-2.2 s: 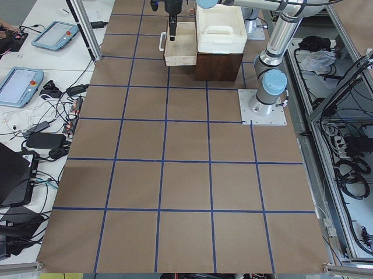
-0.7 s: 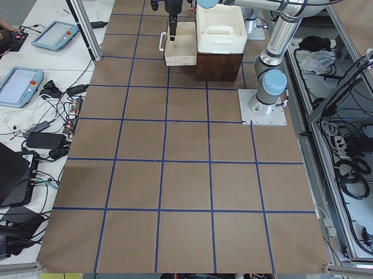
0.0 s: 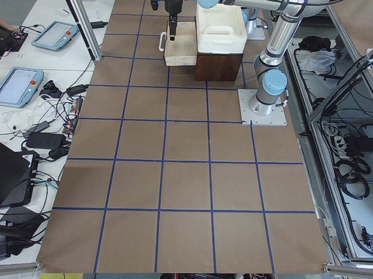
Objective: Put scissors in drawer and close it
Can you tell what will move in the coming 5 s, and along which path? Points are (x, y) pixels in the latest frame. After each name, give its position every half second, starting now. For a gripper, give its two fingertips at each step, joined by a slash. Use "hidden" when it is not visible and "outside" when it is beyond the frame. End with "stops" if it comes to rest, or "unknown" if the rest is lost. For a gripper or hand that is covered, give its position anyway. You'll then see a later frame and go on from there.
orange-handled scissors: hidden hidden hidden (170, 15) (174, 27) (178, 39) (181, 48) stops
left gripper: (173, 41)/(173, 39) (173, 42)/(173, 40) (173, 43)/(173, 41) (173, 44)/(173, 42) (174, 45)/(174, 43) (175, 46)/(175, 44) (174, 47)/(174, 45) (170, 48)/(170, 46) (162, 47)/(162, 45) (154, 46)/(154, 45) (148, 46)/(148, 44)
right gripper: outside outside outside (168, 12)/(172, 12) (170, 20)/(177, 20) (171, 27)/(183, 27) (172, 33)/(186, 33) outside outside outside outside

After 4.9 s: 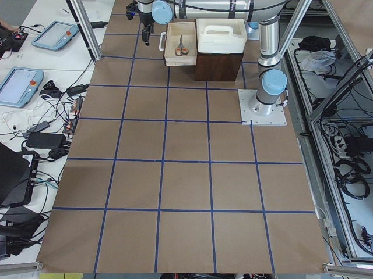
orange-handled scissors: (181, 48) (181, 48) (181, 48) (181, 48) (181, 48) (182, 47) (183, 47) (184, 47) (186, 47) (188, 47) (191, 47)
wooden drawer with white handle: (181, 44) (181, 44) (181, 44) (181, 44) (181, 44) (181, 44) (183, 44) (184, 44) (186, 44) (189, 44) (192, 44)
left gripper: (147, 46)/(147, 44) (149, 46)/(149, 45) (150, 47)/(150, 45) (152, 47)/(152, 45) (154, 46)/(154, 44) (158, 46)/(158, 44) (162, 45)/(162, 43) (164, 45)/(164, 43) (166, 44)/(166, 42) (169, 45)/(169, 43) (171, 45)/(171, 44)

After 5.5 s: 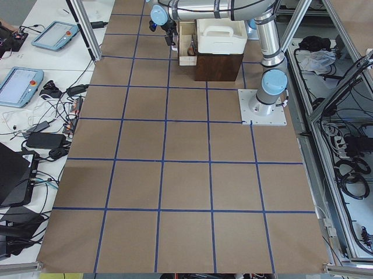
wooden drawer with white handle: (194, 44) (197, 44) (200, 44) (202, 44) (205, 44) (207, 44) stops
left gripper: (174, 46)/(174, 44) (177, 46)/(177, 44) (180, 46)/(180, 44) (183, 46)/(183, 44) (186, 46)/(186, 45) (189, 46)/(189, 45) (190, 46)/(190, 44) (192, 46)/(192, 44) (191, 45)/(191, 44) (183, 44)/(183, 42) (176, 43)/(176, 41)

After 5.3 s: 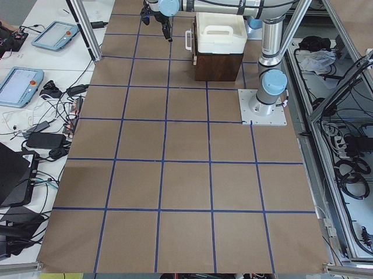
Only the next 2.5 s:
left gripper: (171, 42)/(171, 40) (164, 36)/(164, 34) (169, 39)/(169, 37) (171, 40)/(171, 38) (173, 40)/(173, 38) (174, 40)/(174, 38)

